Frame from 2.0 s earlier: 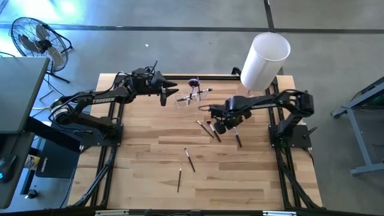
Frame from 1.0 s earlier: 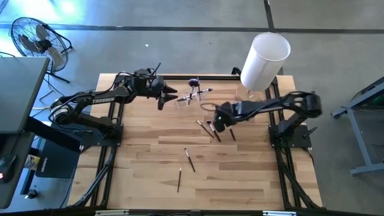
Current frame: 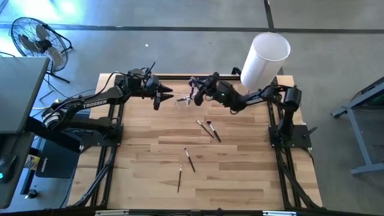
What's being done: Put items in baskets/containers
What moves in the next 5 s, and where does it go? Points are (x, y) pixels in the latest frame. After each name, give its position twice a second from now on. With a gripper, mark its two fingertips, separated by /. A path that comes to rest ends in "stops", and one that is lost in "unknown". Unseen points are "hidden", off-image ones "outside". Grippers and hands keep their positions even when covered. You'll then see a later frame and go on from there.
black makeup brush with small round head: (193, 89) (190, 94) stops
thin black liner brush: (179, 178) (179, 178) (179, 178) (179, 178) (179, 178) (179, 178) (179, 178) (176, 171) (176, 140) (187, 103) (179, 96)
robot's left gripper: (173, 91)/(174, 96) (174, 91)/(175, 95) (176, 95)/(180, 100) (182, 125)/(187, 127) (179, 157)/(185, 159) (178, 161)/(184, 163) (180, 164)/(186, 166) (180, 161)/(180, 161) (182, 130)/(182, 130) (185, 88)/(185, 88) (177, 84)/(177, 84)
robot's right gripper: (193, 81)/(193, 80) (188, 84)/(191, 80) (220, 97)/(222, 94) (240, 121)/(242, 119) (241, 127)/(242, 124) (241, 127)/(242, 125) (241, 128)/(242, 126) (241, 128)/(242, 125) (241, 126)/(242, 124) (236, 113)/(237, 111) (234, 100)/(236, 98)

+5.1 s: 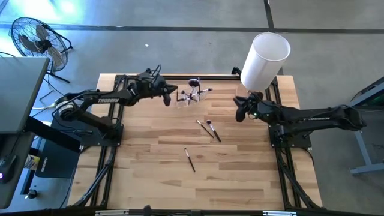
black makeup brush with fluffy head: (214, 131) (214, 131) (214, 131) (214, 131) (214, 131) (214, 131) (215, 130) (210, 119) (202, 105) (195, 92) (193, 89)
robot's left gripper: (178, 87)/(178, 87) (178, 86)/(179, 89) (179, 91)/(180, 93) (174, 121)/(174, 121) (166, 126)/(166, 126) (157, 118)/(157, 118) (153, 117)/(153, 117) (152, 115)/(152, 115) (152, 109)/(152, 109) (152, 108)/(152, 108) (155, 102)/(155, 102)
robot's right gripper: (233, 99)/(235, 97) (224, 99)/(225, 98) (214, 101)/(214, 101) (209, 107)/(209, 107) (207, 122)/(210, 118) (207, 123)/(210, 120) (210, 122)/(210, 121) (210, 88)/(210, 88) (202, 75)/(202, 75) (197, 83)/(198, 81) (205, 86)/(209, 81)

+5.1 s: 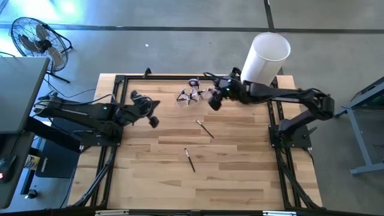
black and silver eyeshadow brush: (190, 160) (190, 160) (190, 160) (190, 160) (190, 160) (189, 161) (191, 155) (197, 139) hidden (194, 84) (195, 89)
robot's left gripper: (160, 101)/(160, 101) (187, 113)/(187, 113) (183, 129)/(185, 129) (183, 147)/(188, 147) (183, 147)/(187, 146) (185, 147)/(189, 146) (188, 144)/(189, 144) (217, 116)/(217, 116) (209, 81)/(209, 81) (190, 75)/(190, 75) (191, 81)/(191, 83)
robot's right gripper: (210, 91)/(214, 86) (231, 113)/(232, 110) (237, 119)/(238, 118) (238, 122)/(238, 122) (238, 122)/(238, 122) (238, 122)/(238, 122) (238, 122)/(238, 122) (237, 118)/(237, 118) (235, 107)/(236, 107) (233, 97)/(233, 97) (230, 96)/(230, 96)

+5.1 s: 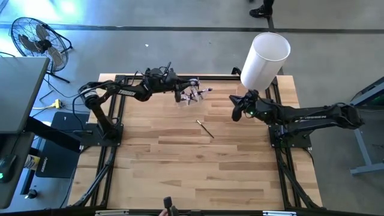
slim black angled brush: (205, 129) (205, 129) (205, 129) (205, 129) (206, 129) (206, 129) (207, 129) (207, 119) (205, 102) (203, 89) (203, 93)
robot's left gripper: (190, 82)/(191, 84) (187, 75)/(189, 80) (191, 108)/(191, 108) (175, 129)/(175, 129) (159, 125)/(159, 125) (151, 127)/(151, 127) (148, 127)/(148, 127) (148, 126)/(148, 126) (151, 114)/(151, 114) (155, 106)/(155, 106) (159, 109)/(161, 113)
robot's right gripper: (229, 96)/(230, 96) (228, 99)/(228, 98) (225, 105)/(225, 105) (214, 110)/(214, 110) (194, 118)/(194, 118) (195, 121)/(198, 119) (196, 122)/(196, 122) (201, 115)/(201, 115) (208, 81)/(208, 81) (204, 79)/(204, 79) (208, 83)/(210, 78)

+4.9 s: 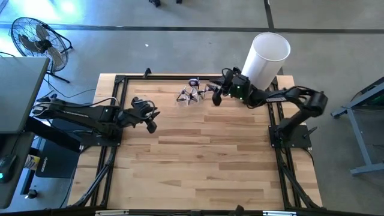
robot's left gripper: (158, 108)/(160, 111) (158, 113)/(158, 113) (143, 116)/(143, 116) (152, 125)/(152, 125) stops
robot's right gripper: (206, 85)/(208, 81) (213, 85)/(213, 85) (209, 108)/(209, 108) (210, 108)/(210, 108) (214, 123)/(214, 123) (235, 127)/(235, 127) (242, 130)/(242, 130) (242, 128)/(242, 128) stops

